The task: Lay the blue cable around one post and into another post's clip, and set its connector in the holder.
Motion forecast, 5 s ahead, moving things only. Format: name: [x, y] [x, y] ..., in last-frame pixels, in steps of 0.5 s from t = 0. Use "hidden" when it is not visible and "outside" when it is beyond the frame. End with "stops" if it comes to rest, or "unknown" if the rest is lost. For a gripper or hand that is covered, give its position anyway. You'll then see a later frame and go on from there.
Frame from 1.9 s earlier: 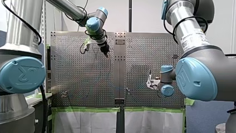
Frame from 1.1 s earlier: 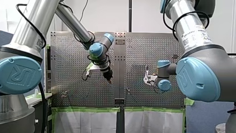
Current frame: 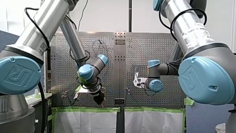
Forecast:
blue cable: [110, 89] [110, 90] [111, 90] [111, 90] [111, 90] [111, 89] [111, 89] [112, 89] [113, 89] [115, 90] [116, 91]
robot's left gripper: [102, 102] [106, 101] [111, 95] [114, 98] [117, 93] [121, 94] [122, 88] [123, 84] [125, 87] [125, 89] [123, 91]
robot's right gripper: [144, 82] [145, 82] [144, 82] [144, 82] [143, 83] [143, 83] [143, 83] [145, 83] [148, 82] [150, 87] [153, 92]

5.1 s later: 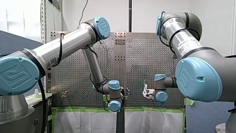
blue cable: [117, 91] [117, 91] [117, 91] [117, 91] [117, 90] [118, 90] [118, 90] [119, 89] [119, 89] stops
robot's left gripper: [122, 91] [123, 90] [120, 94] [120, 92] [121, 92] [120, 90] [117, 90] [117, 88] [117, 89] [120, 92] [124, 92]
robot's right gripper: [154, 93] [153, 97] [153, 95] [153, 93] [153, 92] [155, 92] [159, 91] [160, 89] stops

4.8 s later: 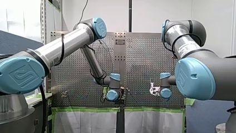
robot's left gripper: [122, 92] [126, 89] [126, 89] [127, 90] [127, 89] [128, 89] [123, 87] [117, 79] [110, 69] [105, 63] [99, 54]

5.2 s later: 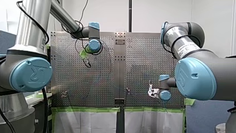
robot's left gripper: [96, 50] [96, 41] [96, 48] [93, 47] [94, 47] [94, 49] [94, 51] stops
robot's right gripper: [158, 92] [158, 92] [159, 92] [159, 92] [159, 92] [159, 92] [162, 92] [161, 86] [162, 82] [160, 75] [162, 66]

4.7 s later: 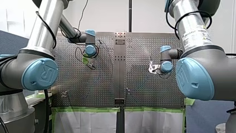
blue cable: [122, 87] [124, 88] [127, 88] stops
robot's right gripper: [160, 72] [163, 62] [166, 50] [171, 48] [175, 54] [178, 55] [180, 55] [178, 58] [178, 56] [176, 56] [176, 57]

